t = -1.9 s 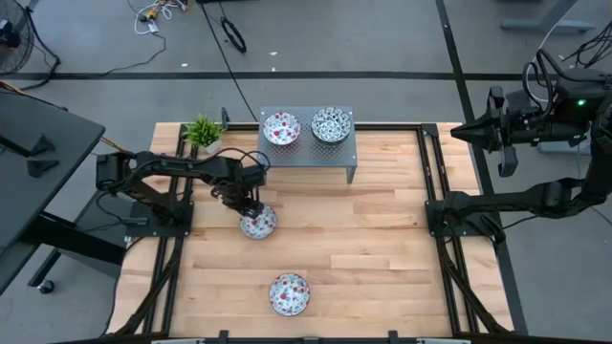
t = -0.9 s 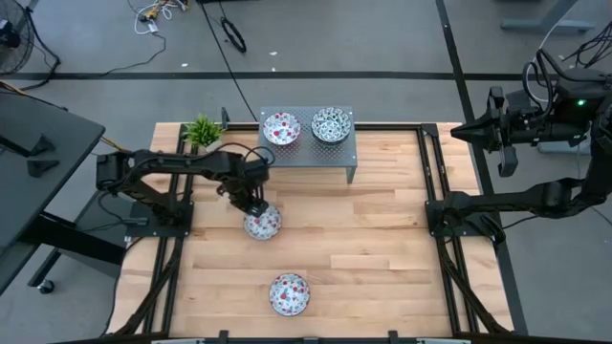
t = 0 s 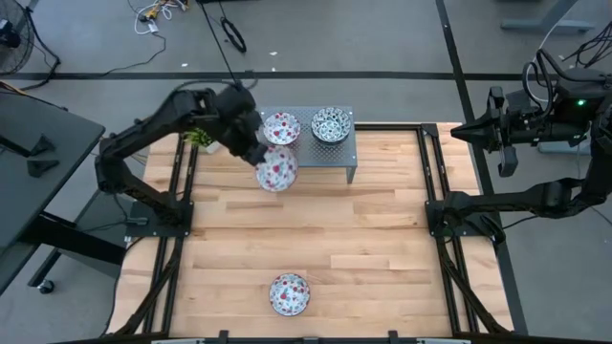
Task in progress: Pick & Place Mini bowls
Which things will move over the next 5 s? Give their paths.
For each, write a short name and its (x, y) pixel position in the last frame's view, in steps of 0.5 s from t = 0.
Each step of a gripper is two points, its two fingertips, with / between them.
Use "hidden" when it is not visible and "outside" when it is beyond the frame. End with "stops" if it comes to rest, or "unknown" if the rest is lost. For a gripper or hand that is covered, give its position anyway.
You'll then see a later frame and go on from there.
red floral mini bowl: (276, 169) (275, 140) (265, 118) (261, 98) (271, 99) (280, 107) (280, 110) (279, 118) (280, 122) stops
robot's left gripper: (265, 160)/(265, 161) (262, 134)/(262, 134) (251, 113)/(251, 113) (243, 89)/(243, 89) (257, 98)/(258, 98) (267, 104)/(267, 104) (267, 108)/(268, 108) (265, 114)/(266, 114) (267, 119)/(267, 119) stops

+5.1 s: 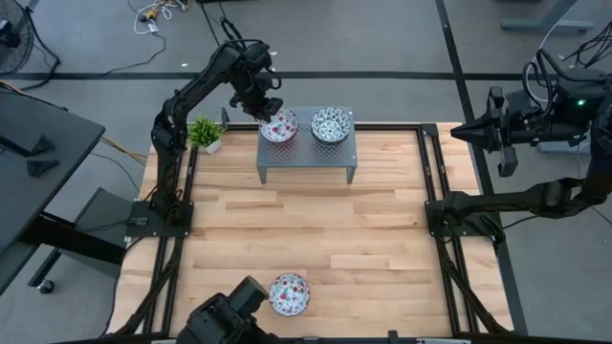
robot's left gripper: (266, 121)/(271, 122) (272, 121)/(278, 122) (272, 121)/(278, 121) (270, 106)/(276, 107) (278, 104)/(278, 105) (280, 108)/(280, 108) (278, 110)/(278, 111) (278, 111)/(278, 111) (279, 112)/(279, 112) (280, 110)/(280, 110) (279, 116)/(279, 116)

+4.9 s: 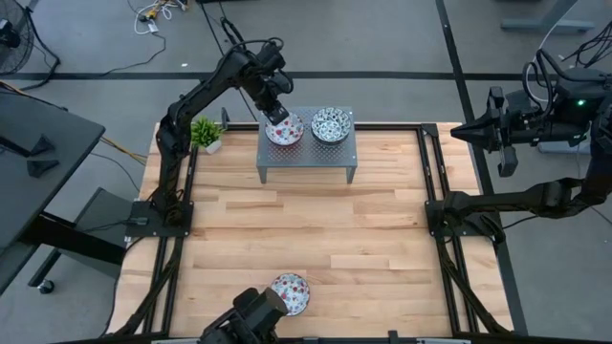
robot's left gripper: (279, 117)/(279, 117) (278, 115)/(278, 115) (277, 117)/(277, 117) (282, 137)/(282, 137) (286, 172)/(286, 172) (280, 212)/(280, 212) (270, 240)/(270, 240) (267, 255)/(267, 255) (270, 260)/(270, 260) (275, 270)/(275, 270) (277, 268)/(277, 268)

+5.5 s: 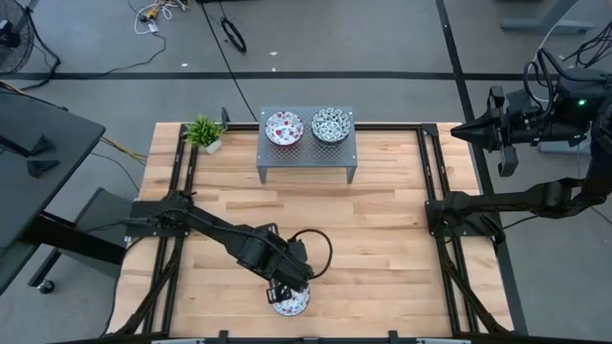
robot's left gripper: (280, 266)/(280, 266) (281, 266)/(281, 266) (284, 275)/(284, 275) (273, 276)/(273, 276) (276, 279)/(276, 279) (280, 276)/(281, 278) (278, 272)/(284, 281) (281, 274)/(287, 285) (272, 274)/(277, 285) stops

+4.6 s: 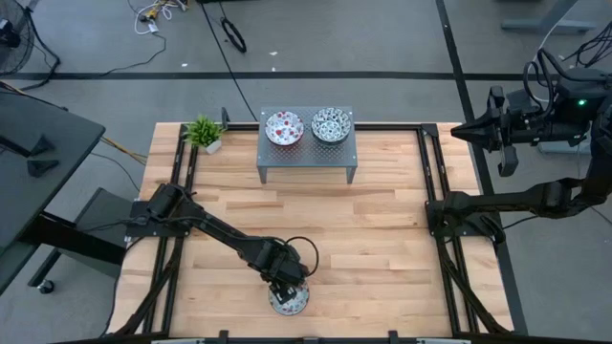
red and teal floral mini bowl: (288, 294) (288, 294) (288, 294) (288, 299) (289, 297) (295, 281) (300, 257) (295, 213) (286, 164) (282, 126) (285, 109)
robot's left gripper: (274, 276)/(280, 285) (276, 277)/(280, 284) (277, 279)/(278, 282) (278, 284)/(278, 285) (280, 282)/(280, 282) (283, 268)/(283, 269) (294, 238)/(294, 238) (286, 193)/(286, 194) (276, 148)/(276, 149) (266, 108)/(266, 109) (272, 101)/(273, 101)

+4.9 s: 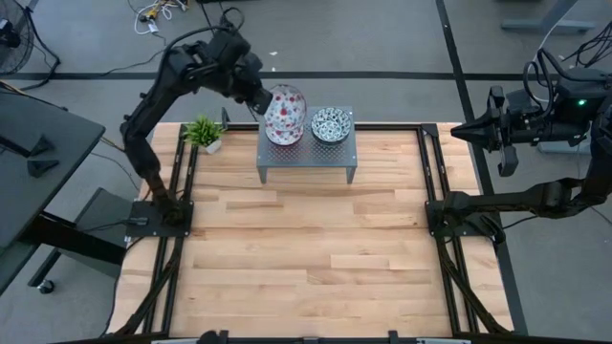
red and teal floral mini bowl: (285, 109) (287, 107) (282, 111) (283, 116) (283, 121) (283, 124) stops
robot's left gripper: (270, 99)/(270, 100) (274, 102)/(275, 102) (269, 104)/(269, 104) (270, 110)/(270, 110) (271, 116)/(271, 116) (271, 118)/(272, 118) (270, 117)/(271, 117) (270, 117)/(272, 118) (268, 116)/(274, 119) (268, 111)/(275, 115) (268, 100)/(274, 105)

